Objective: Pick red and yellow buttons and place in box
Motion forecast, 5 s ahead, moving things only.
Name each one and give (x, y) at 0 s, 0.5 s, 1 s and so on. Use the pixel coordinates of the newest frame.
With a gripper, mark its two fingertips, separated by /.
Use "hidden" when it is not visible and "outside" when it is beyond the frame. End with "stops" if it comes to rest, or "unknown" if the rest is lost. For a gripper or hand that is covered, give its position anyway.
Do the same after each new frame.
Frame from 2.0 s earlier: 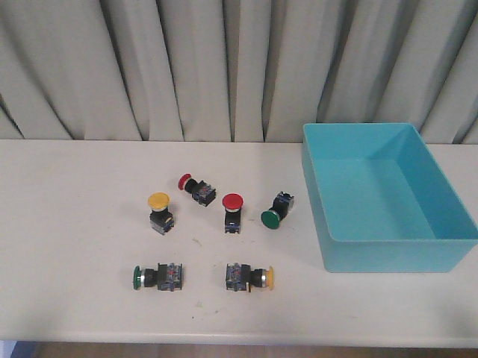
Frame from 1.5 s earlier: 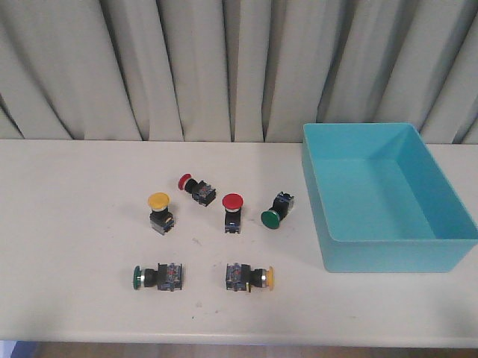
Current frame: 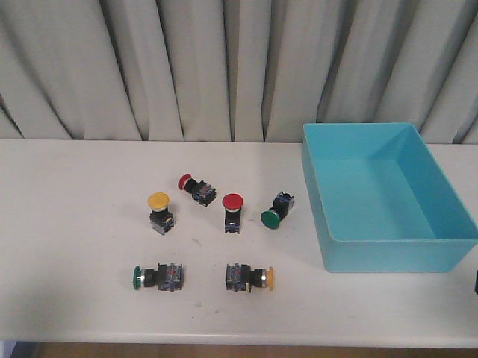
red push button: (233, 213) (233, 213) (233, 213) (233, 213) (233, 213) (233, 213) (233, 213) (233, 213) (230, 209) (220, 193) hidden
robot's left gripper: outside outside outside (24, 234)/(60, 258) (157, 203)/(183, 225) (201, 196)/(227, 215) (219, 195)/(246, 208) (226, 207)/(251, 217) (232, 207)/(247, 213) (212, 172)/(229, 180) (133, 184)/(151, 198)
robot's right gripper: outside outside (477, 283)/outside stops

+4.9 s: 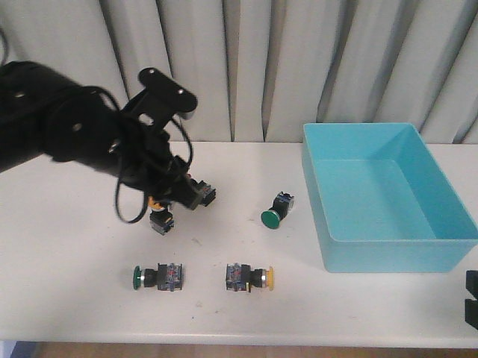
red push button: hidden (145, 247) (200, 276) (220, 298) (220, 304) (218, 302) (221, 297) (305, 251) (426, 187) (404, 194) (392, 209)
robot's left gripper: (162, 167)/(179, 180) (145, 248)/(160, 266) (221, 273)/(220, 309) (227, 275)/(225, 314) (230, 289)/(223, 331) (230, 289)/(223, 331) (231, 270)/(223, 337) (204, 237)/(207, 293) (195, 251)/(201, 299) stops
robot's right gripper: outside (468, 286)/outside (370, 299)/(394, 271) (279, 349)/(283, 296) (228, 342)/(225, 282) (230, 331)/(227, 295) (231, 330)/(229, 300) (279, 283)/(284, 259) (421, 216)/(440, 213) (392, 210)/(407, 209) (378, 234)/(392, 232)

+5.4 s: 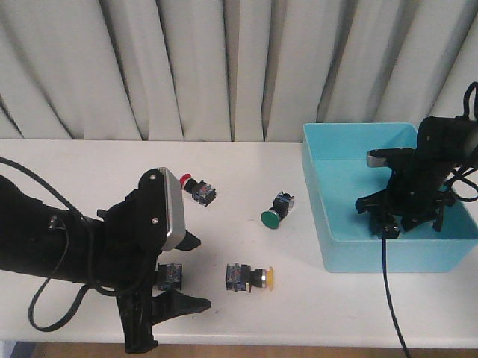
yellow push button: hidden hidden hidden (161, 213) (161, 213) (160, 213) (159, 213) (150, 192) (122, 184) (132, 227) (196, 261)
robot's left gripper: (195, 253)/(201, 300) (195, 253)/(201, 300) (195, 253)/(201, 299) (159, 202)/(186, 226) (132, 199)/(158, 217) (151, 190)/(174, 207) (157, 208)/(173, 220) (152, 188)/(166, 198) (110, 173)/(128, 186) (117, 217)/(135, 231) (206, 258)/(210, 288)
robot's right gripper: (374, 230)/(398, 228) (370, 176)/(399, 170) (364, 290)/(393, 272) (376, 307)/(404, 286) (373, 299)/(402, 279) (373, 298)/(401, 278) (373, 298)/(401, 278) (373, 298)/(401, 278) (373, 298)/(401, 278) (373, 297)/(401, 277) (335, 319)/(353, 284)

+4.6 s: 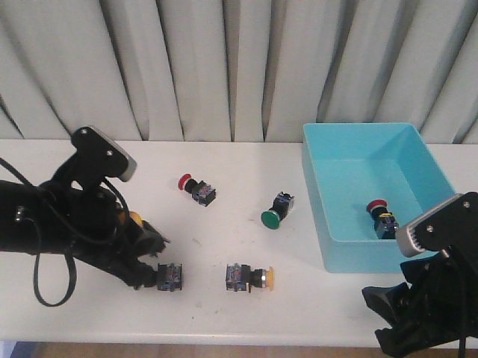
yellow push button: (143, 232) (206, 266) (209, 270) (213, 271) (213, 268) (214, 266) (281, 224) (348, 183) (365, 185) (354, 208) (351, 215)
robot's left gripper: (135, 225)/(152, 240) (211, 257)/(213, 288) (216, 257)/(214, 291) (221, 259)/(220, 293) (221, 257)/(220, 291) (222, 248)/(220, 302) (213, 226)/(218, 277) (192, 208)/(203, 252) stops
robot's right gripper: (372, 296)/(400, 277) (322, 322)/(338, 282) (267, 308)/(268, 256) (226, 307)/(224, 253) (226, 289)/(227, 256) (226, 288)/(227, 256) (240, 269)/(245, 240) (350, 180)/(368, 172) (358, 198)/(375, 197) (348, 217)/(366, 216) (358, 187)/(379, 185)

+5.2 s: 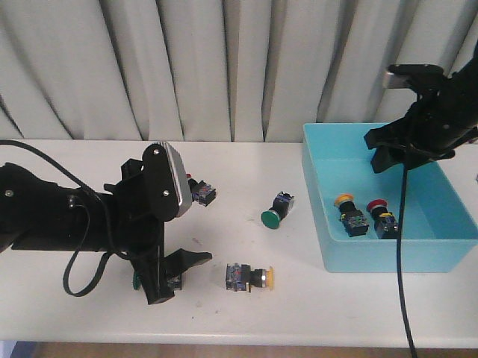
robot's left gripper: (192, 209)/(204, 252) (191, 208)/(204, 252) (192, 211)/(203, 249) (198, 229)/(199, 230) (199, 229)/(199, 229) (182, 196)/(182, 196) (64, 183)/(64, 183) outside outside stops
robot's right gripper: (376, 167)/(399, 165) (433, 242)/(464, 238) (452, 285)/(476, 281) (464, 285)/(464, 285) (465, 299)/(465, 299) stops

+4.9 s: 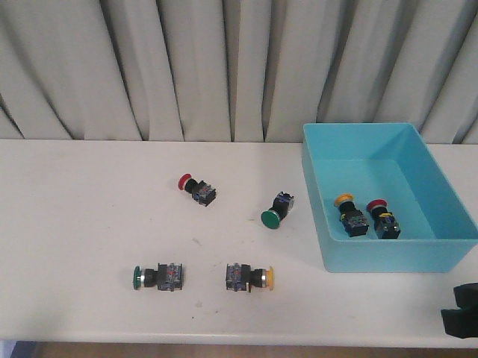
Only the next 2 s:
robot's right gripper: (465, 300)/(465, 300) (467, 298)/(467, 298) outside outside outside

